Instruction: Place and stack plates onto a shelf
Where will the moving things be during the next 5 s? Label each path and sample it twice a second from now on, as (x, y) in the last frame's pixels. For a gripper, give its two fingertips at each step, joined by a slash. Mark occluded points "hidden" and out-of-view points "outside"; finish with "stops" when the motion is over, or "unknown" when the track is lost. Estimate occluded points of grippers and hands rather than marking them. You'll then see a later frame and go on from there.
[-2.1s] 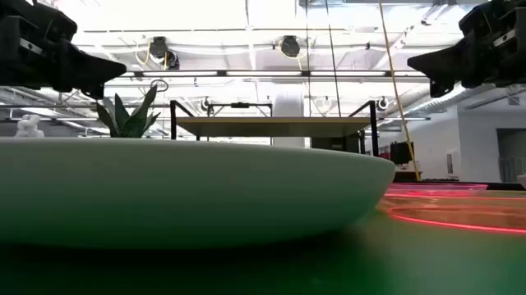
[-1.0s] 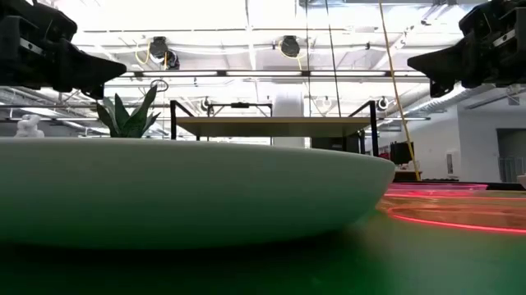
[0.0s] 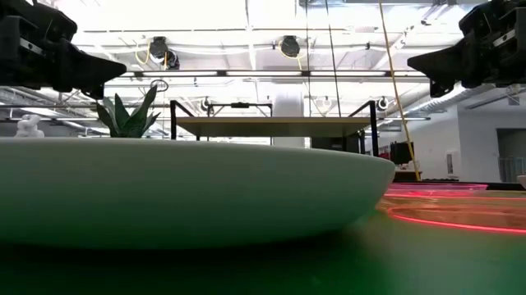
robot's right gripper: (409, 59)/(409, 59) (409, 59)/(409, 59) (409, 59)/(409, 59) (409, 59)/(409, 59) (410, 32)/(410, 32) outside outside outside (346, 35)/(345, 37) (372, 116)/(364, 118) (387, 163)/(372, 162)

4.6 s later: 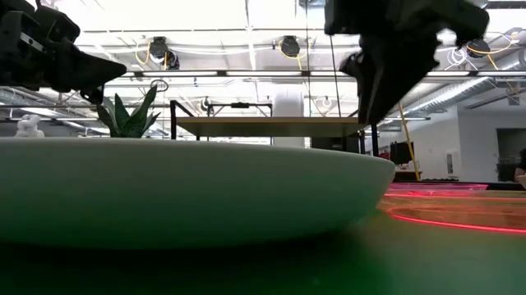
cream plate: hidden hidden hidden hidden hidden (285, 87) (272, 50) (293, 73) (302, 96) (308, 109) (312, 111)
robot's right gripper: (373, 128)/(364, 129) (391, 170)/(374, 167) (394, 187)/(378, 182) (377, 187)/(376, 187) (354, 147)/(354, 147) (314, 61)/(314, 61) (287, 48)/(287, 48) (296, 70)/(296, 70) (308, 87)/(308, 87) (312, 107)/(312, 107) (313, 108)/(313, 108)

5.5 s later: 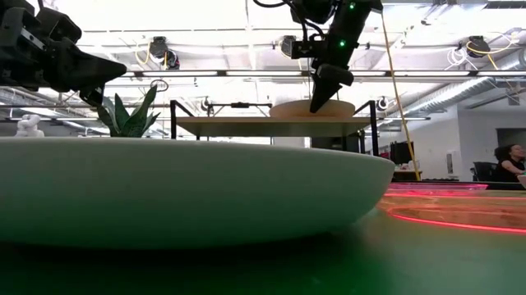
robot's left gripper: (123, 71)/(123, 71) (123, 71)/(123, 71) (123, 71)/(123, 71) (121, 86)/(121, 86) (108, 87)/(108, 87) (39, 39)/(39, 39) outside outside outside outside outside
robot's right gripper: (313, 109)/(313, 108) (313, 109)/(313, 107) (300, 94)/(300, 89) (301, 35)/(304, 39) (311, 29)/(308, 36) (320, 59)/(315, 62) (317, 58)/(312, 60) (312, 63)/(308, 64) (312, 62)/(308, 64) (315, 59)/(311, 61) (315, 59)/(311, 61)

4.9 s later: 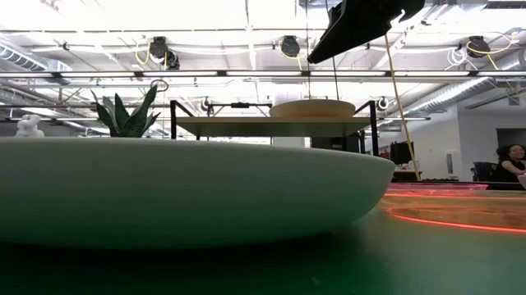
translucent orange plate: hidden hidden hidden hidden hidden hidden (12, 133) (96, 67) (183, 30) (225, 33) (231, 69)
robot's left gripper: outside outside outside outside outside outside outside outside (156, 23)/(155, 23) (209, 41)/(209, 42) (221, 68)/(221, 68)

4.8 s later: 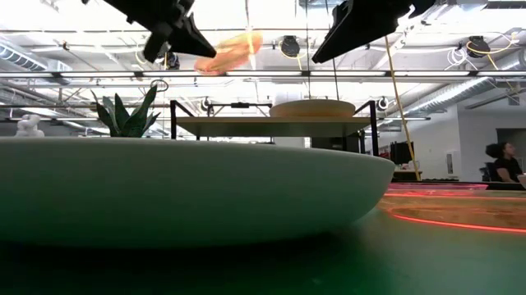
translucent orange plate: (229, 53) (234, 92) (233, 90) (231, 99) (230, 108) (229, 114) stops
robot's left gripper: (216, 56)/(215, 56) (225, 94)/(225, 94) (228, 89)/(228, 89) (226, 105)/(226, 105) (225, 113)/(225, 113) (220, 114)/(220, 115) (220, 113)/(220, 115) (226, 109)/(226, 111) (226, 108)/(226, 111) (217, 71)/(219, 73) (201, 51)/(198, 48)
robot's right gripper: (320, 58)/(315, 61) (318, 55)/(313, 58) (316, 57)/(311, 59) (316, 60)/(311, 61) (316, 60)/(311, 61) (316, 60)/(311, 61) (316, 59)/(311, 61) (315, 59)/(310, 60) (315, 59)/(310, 60) (321, 60)/(318, 67) (391, 7)/(384, 35)

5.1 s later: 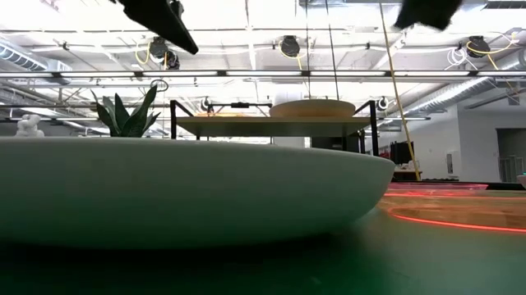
pinkish beige plate: (524, 182) (524, 182) (524, 182) (524, 182) (523, 183) (521, 162) (498, 111) (435, 77) (360, 57) (314, 69) (305, 88)
robot's left gripper: (197, 52)/(192, 49) (191, 28)/(183, 21) (189, 23)/(180, 14) (189, 23)/(181, 14) (189, 24)/(181, 14) (189, 24)/(181, 14) (189, 24)/(181, 14) (185, 29)/(178, 19) (185, 29)/(178, 19) (185, 35)/(179, 26) (189, 56)/(182, 49)
robot's right gripper: outside/(411, 18) outside outside outside outside outside outside (460, 55)/(460, 55) (369, 40)/(369, 40) (322, 64)/(322, 64) (319, 86)/(319, 86)

